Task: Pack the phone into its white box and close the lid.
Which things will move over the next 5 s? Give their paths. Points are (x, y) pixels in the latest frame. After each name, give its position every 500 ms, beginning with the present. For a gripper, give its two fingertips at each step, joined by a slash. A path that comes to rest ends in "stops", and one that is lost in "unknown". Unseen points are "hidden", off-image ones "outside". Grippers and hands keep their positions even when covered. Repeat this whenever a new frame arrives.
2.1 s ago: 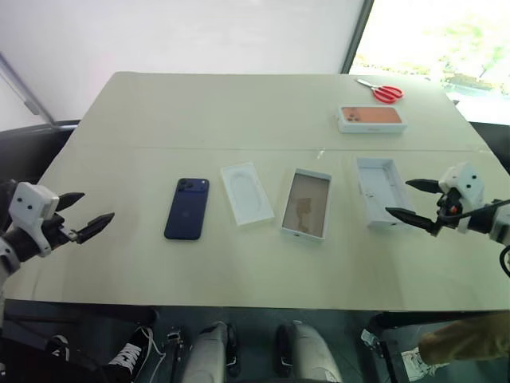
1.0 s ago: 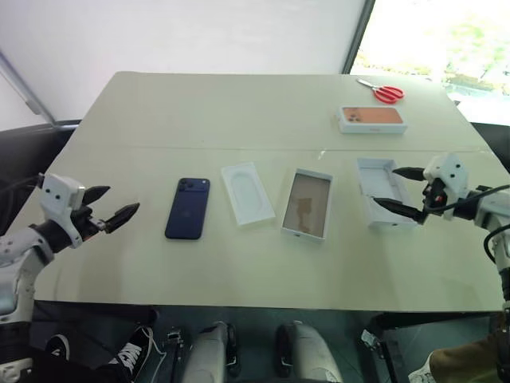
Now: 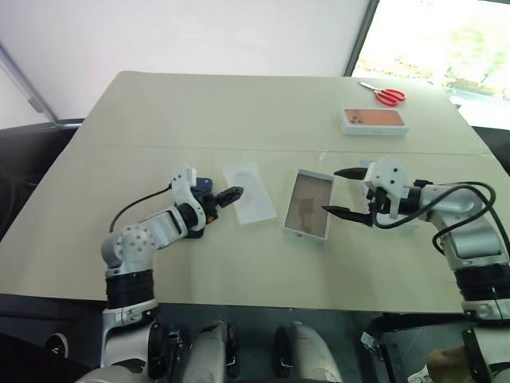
white insert tray: (248, 194) (254, 194) (257, 193) (259, 193) (261, 191) (260, 184) (244, 166) (248, 156) (256, 148) (270, 161) (286, 192)
white box base with brown interior: (308, 205) (313, 206) (314, 207) (314, 207) (315, 207) (316, 208) (318, 208) (311, 205) (282, 199) stops
left gripper: (243, 189)/(237, 194) (251, 183)/(243, 189) (248, 189)/(243, 193) (249, 188)/(244, 192) (252, 187)/(248, 190) (248, 184)/(246, 187) (232, 167)/(229, 170) (235, 159)/(233, 162) (242, 150)/(240, 153) (256, 164)/(253, 167) (273, 189)/(271, 192)
right gripper: (321, 207)/(334, 173) (322, 206)/(335, 173) (321, 205)/(334, 173) (320, 204)/(333, 171) (320, 203)/(333, 170) (315, 212)/(327, 180) (300, 247)/(305, 222) (304, 237)/(308, 232) (277, 230)/(280, 226) (298, 227)/(303, 201) (323, 209)/(333, 185)

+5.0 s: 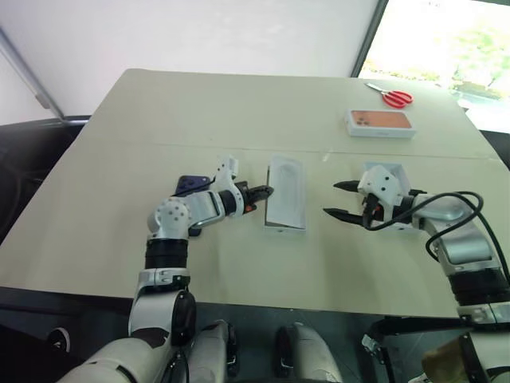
dark blue phone: (187, 208) (187, 208) (186, 208) (182, 207) (182, 207) (181, 208) (176, 210) (176, 210) (179, 210) (189, 210) (190, 210)
white insert tray: (286, 192) (284, 195) (283, 198) (280, 197) (279, 197) (273, 198) stops
white box base with brown interior: (284, 200) (284, 200) (283, 200) (280, 199) (279, 200) (273, 200) stops
white box lid with blue phone picture: (392, 196) (392, 196) (391, 196) (386, 193) stops
left gripper: (273, 189)/(271, 192) (282, 183)/(271, 188) (265, 175)/(257, 178) (230, 160)/(214, 159) (228, 152)/(211, 152) (219, 155)/(203, 154) (185, 172)/(174, 174) (162, 203)/(157, 207) (173, 202)/(167, 208) (193, 204)/(184, 210) (196, 206)/(189, 212)
right gripper: (323, 209)/(333, 185) (313, 199)/(325, 175) (285, 185)/(297, 166) (273, 181)/(275, 179) (270, 188)/(273, 186) (263, 194)/(266, 192) (247, 184)/(250, 181) (204, 202)/(206, 200) (205, 210)/(207, 208) stops

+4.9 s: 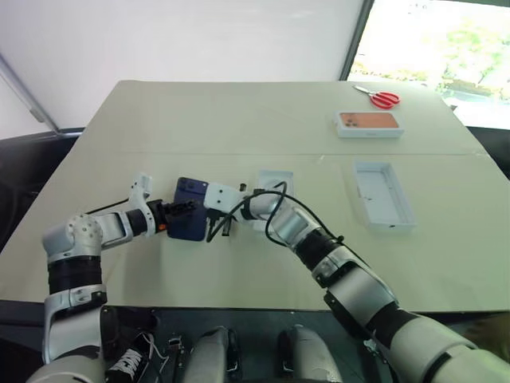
dark blue phone: (190, 209) (189, 209) (190, 206) (191, 201) (194, 198) (195, 198) (196, 197) (195, 195) (194, 192) (208, 177) (245, 193)
white insert tray: (272, 198) (272, 198) (272, 198) (272, 198) (272, 198) (272, 198) (269, 198) (258, 197) (249, 200) stops
white box base with brown interior: (272, 201) (272, 201) (272, 201) (272, 201) (272, 201) (272, 201) (269, 200) (258, 200) (249, 203) stops
left gripper: (197, 204)/(189, 211) (195, 209)/(190, 214) (197, 206)/(193, 211) (198, 202)/(194, 207) (201, 199)/(197, 204) (202, 198)/(198, 203) (203, 198)/(199, 202) (203, 196)/(199, 201) (201, 193)/(197, 198) (216, 179)/(212, 184) (253, 193)/(249, 198)
right gripper: (206, 212)/(209, 210) (206, 211)/(208, 209) (219, 218)/(221, 210) (248, 237)/(250, 218) (267, 247)/(267, 222) (266, 241)/(267, 221) (260, 232)/(262, 219) (248, 234)/(250, 218) (237, 244)/(238, 219) (242, 212)/(247, 188) (283, 197)/(292, 176)

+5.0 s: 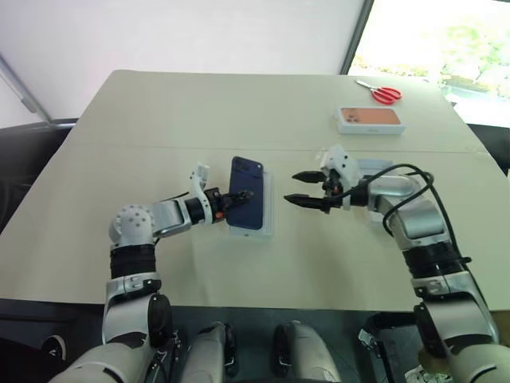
dark blue phone: (245, 193) (249, 195) (249, 198) (250, 200) (253, 201) (270, 201) (286, 202) (309, 202) (326, 203) (326, 202) (320, 199)
white box base with brown interior: (251, 203) (251, 203) (251, 203) (251, 203) (254, 204) (270, 204) (286, 204) (309, 204) (327, 205) (327, 204) (320, 202)
white box lid with blue phone picture: (382, 193) (382, 193) (382, 193) (382, 193) (383, 194) (390, 196) (397, 198) (402, 199) (402, 199) (399, 198) (400, 195)
left gripper: (253, 193)/(249, 198) (266, 183)/(252, 194) (256, 184)/(244, 193) (245, 186)/(237, 191) (233, 180)/(228, 184) (249, 186)/(245, 188) (266, 192)/(263, 191) (287, 197)/(285, 195) (303, 198)/(301, 195) (301, 191)/(300, 189) (261, 176)/(258, 172)
right gripper: (283, 197)/(292, 176) (280, 197)/(289, 176) (274, 198)/(283, 177) (269, 198)/(276, 177) (269, 198)/(276, 177) (287, 199)/(292, 184) (305, 199)/(308, 192) (328, 199)/(329, 195) (345, 199)/(346, 195) (344, 198)/(346, 195) (362, 203)/(364, 199)

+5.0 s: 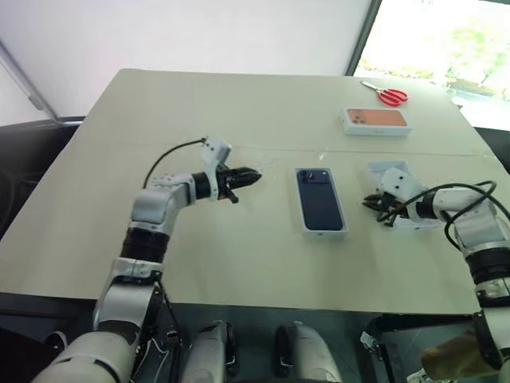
white box lid with blue phone picture: (400, 195) (402, 195) (403, 195) (398, 190) (374, 169) (302, 149) (277, 177) (280, 184) (284, 186) (312, 195) (313, 195)
left gripper: (261, 176)/(258, 172) (246, 190)/(229, 166) (237, 215)/(225, 180) (243, 214)/(230, 180) (245, 209)/(230, 176) (242, 182)/(221, 157) (242, 174)/(235, 168) (272, 169)/(269, 167) (277, 176)/(275, 174) (301, 190)/(299, 188) (289, 181)/(287, 178)
right gripper: (362, 203)/(364, 199) (350, 180)/(371, 163) (361, 202)/(369, 201) (364, 201)/(368, 202) (353, 180)/(358, 180) (293, 154)/(297, 156) (272, 175)/(276, 177) (274, 179)/(278, 181) (284, 175)/(295, 190) (325, 163)/(348, 149) (349, 172)/(348, 164)

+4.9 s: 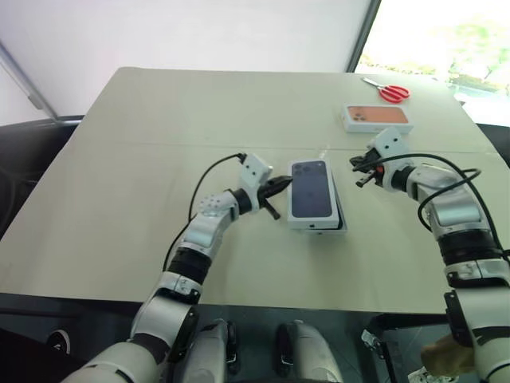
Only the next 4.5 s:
white box base with brown interior: (320, 202) (320, 202) (324, 203) (326, 203) (328, 203) (329, 203) (331, 203) (328, 203) (325, 203) (320, 203)
white box lid with blue phone picture: (312, 195) (315, 195) (318, 195) (328, 195) (331, 197) (331, 198) (331, 199) (328, 200) (325, 200) (320, 200)
left gripper: (292, 179)/(290, 176) (275, 189)/(273, 187) (292, 193)/(290, 191) (302, 191)/(300, 188) (306, 191)/(304, 188) (313, 171)/(310, 169) (319, 152)/(316, 149) (297, 168)/(289, 160) (271, 168)/(256, 152) (230, 176)/(212, 155)
right gripper: (352, 169)/(350, 160) (337, 182)/(339, 180) (339, 196)/(341, 193) (350, 197)/(351, 194) (351, 195)/(353, 192) (342, 178)/(344, 175) (333, 160)/(335, 157) (327, 175)/(334, 164) (323, 181)/(336, 160) (324, 190)/(339, 163)

